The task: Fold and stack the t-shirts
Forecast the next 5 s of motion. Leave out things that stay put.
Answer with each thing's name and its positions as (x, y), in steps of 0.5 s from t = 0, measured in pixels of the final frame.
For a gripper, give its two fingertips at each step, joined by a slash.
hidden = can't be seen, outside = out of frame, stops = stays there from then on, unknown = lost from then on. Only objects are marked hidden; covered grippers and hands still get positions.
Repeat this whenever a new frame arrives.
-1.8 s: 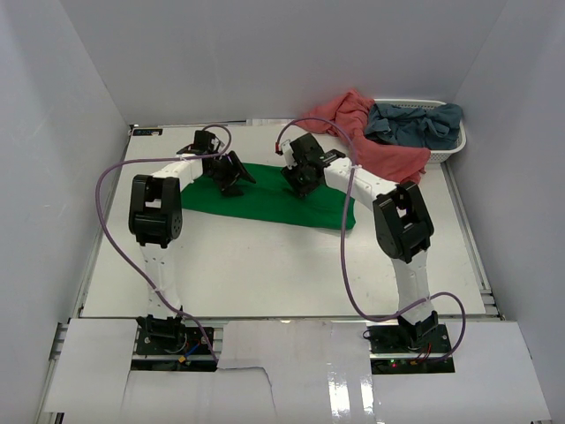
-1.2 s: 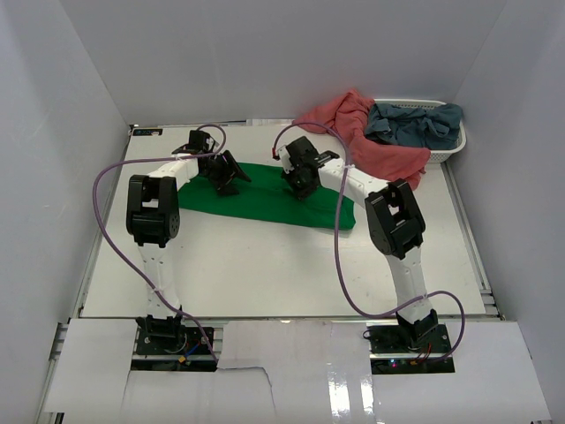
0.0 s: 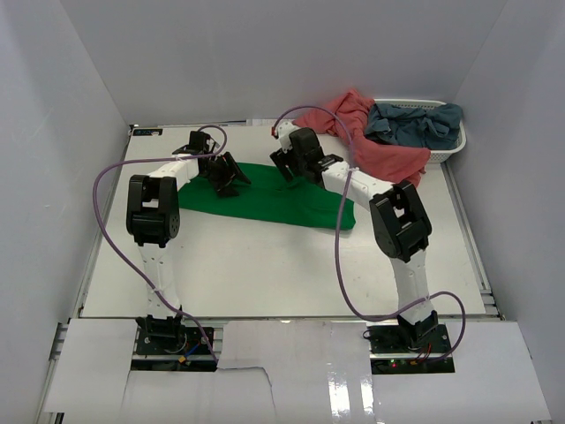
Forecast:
robot's right gripper: (286, 170)/(304, 156) (294, 169)/(294, 169) (285, 180)/(293, 177) (280, 171)/(290, 171) (288, 181)/(298, 181) (289, 182)/(299, 182) (292, 177)/(299, 177) (293, 180)/(297, 180) (293, 179)/(295, 179) (288, 173)/(288, 173) (277, 170)/(288, 169)

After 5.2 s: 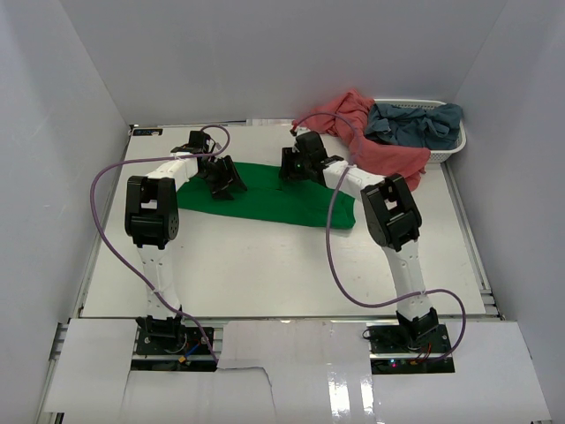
green t-shirt: (264, 195) (264, 195) (264, 195) (260, 195) (257, 195) (252, 199) (247, 210) (249, 219) (258, 221) stops
robot's left gripper: (233, 198)/(246, 189) (226, 179)/(240, 170) (210, 174)/(222, 165) (210, 180)/(223, 171) (206, 185)/(219, 177) (199, 207)/(213, 197) (204, 236)/(218, 225) (221, 260)/(235, 249) (246, 274)/(261, 263) (270, 270)/(285, 259) (244, 259)/(260, 247)
robot's right gripper: (281, 175)/(292, 174) (309, 185)/(310, 185) (322, 218)/(322, 218) (340, 224)/(340, 224) (340, 220)/(340, 220) (338, 200)/(338, 200) (318, 173)/(318, 173) (312, 156)/(312, 156) (309, 147)/(309, 147) (310, 139)/(311, 139) (315, 129)/(316, 130)

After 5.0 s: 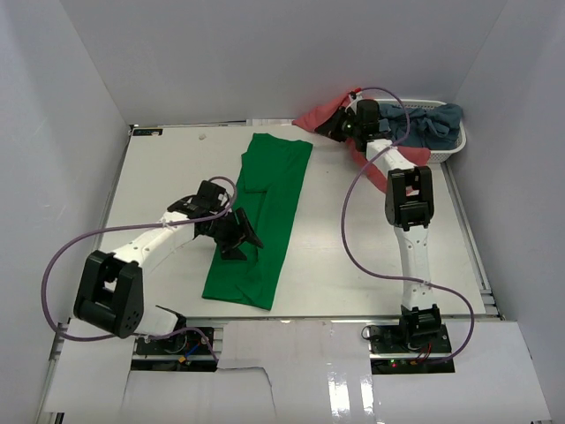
green t-shirt: (261, 219) (261, 219) (261, 219) (264, 217) (267, 215) (273, 208) (279, 207) stops
robot's left gripper: (247, 258)/(263, 246) (218, 227)/(233, 215) (221, 228)/(235, 217) (221, 234)/(235, 223) (225, 236)/(239, 225) (242, 239)/(255, 229) (241, 244)/(255, 233) (229, 196)/(243, 186) (247, 193)/(261, 184) (248, 191)/(261, 181) (208, 194)/(218, 181)
robot's right gripper: (316, 130)/(316, 130) (288, 175)/(293, 176) (288, 204)/(288, 204) (286, 202)/(286, 202) (296, 193)/(296, 193) (297, 180)/(297, 180) (297, 178)/(300, 180) (293, 186)/(299, 186) (296, 243)/(303, 240) (286, 254)/(295, 248) (275, 265)/(287, 255)

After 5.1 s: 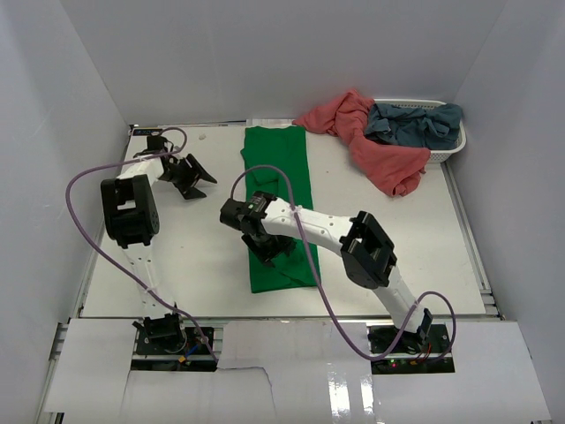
robot's left gripper: (207, 195)/(217, 182) (205, 196)/(214, 183) (205, 196)/(214, 183) (205, 196)/(214, 183) (205, 197)/(214, 183) (205, 197)/(214, 183) (205, 197)/(214, 183) (204, 213)/(214, 199) (219, 246)/(230, 231) (237, 267)/(251, 254) (244, 273)/(259, 261)
robot's right gripper: (275, 265)/(286, 255) (278, 266)/(290, 256) (284, 269)/(292, 262) (285, 273)/(290, 268) (287, 272)/(287, 272) (286, 274)/(286, 274) (288, 289)/(296, 281) (317, 264)/(328, 263) (310, 278)/(320, 279) (310, 274)/(319, 275) (317, 269)/(326, 270)

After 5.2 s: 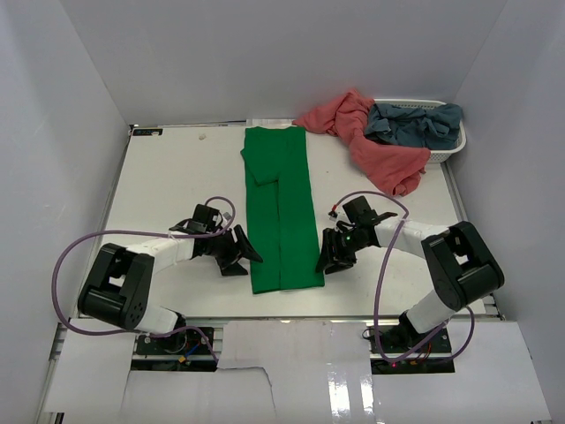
robot's left gripper: (247, 272)/(261, 260) (251, 273)/(264, 262) (252, 276)/(262, 268) (252, 281)/(258, 276) (252, 287)/(260, 280) (252, 298)/(261, 290) (253, 300)/(261, 292) (255, 301)/(262, 295) (258, 298)/(259, 297) (254, 292)/(254, 292) (247, 287)/(247, 287)
robot's right gripper: (316, 270)/(325, 272) (317, 273)/(319, 274) (318, 275)/(318, 275) (319, 275)/(319, 275) (318, 279)/(324, 280) (321, 286)/(328, 287) (321, 290)/(321, 290) (321, 290)/(321, 290) (322, 289)/(322, 289) (322, 290)/(322, 290) (318, 286)/(318, 286)

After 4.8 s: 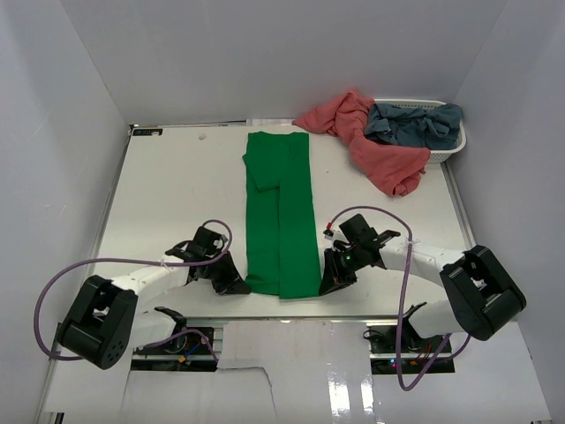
green t-shirt: (280, 214) (280, 209) (279, 205) (279, 199) (277, 194) (276, 190) (275, 187) (275, 184) stops
robot's left gripper: (249, 290)/(249, 290) (250, 276)/(250, 276) (251, 269)/(251, 269) (251, 259)/(251, 259) (247, 228)/(247, 228) (248, 215)/(248, 215) (247, 203)/(247, 203) (248, 189)/(248, 189) (246, 181)/(246, 181) (249, 181)/(249, 181) (250, 179)/(250, 179)
robot's right gripper: (320, 292)/(320, 292) (317, 283)/(317, 283) (310, 266)/(310, 266) (310, 256)/(310, 256) (306, 236)/(306, 236) (303, 223)/(303, 223) (301, 208)/(301, 208) (300, 196)/(300, 196) (301, 189)/(301, 189) (301, 186)/(301, 186) (302, 183)/(302, 183)

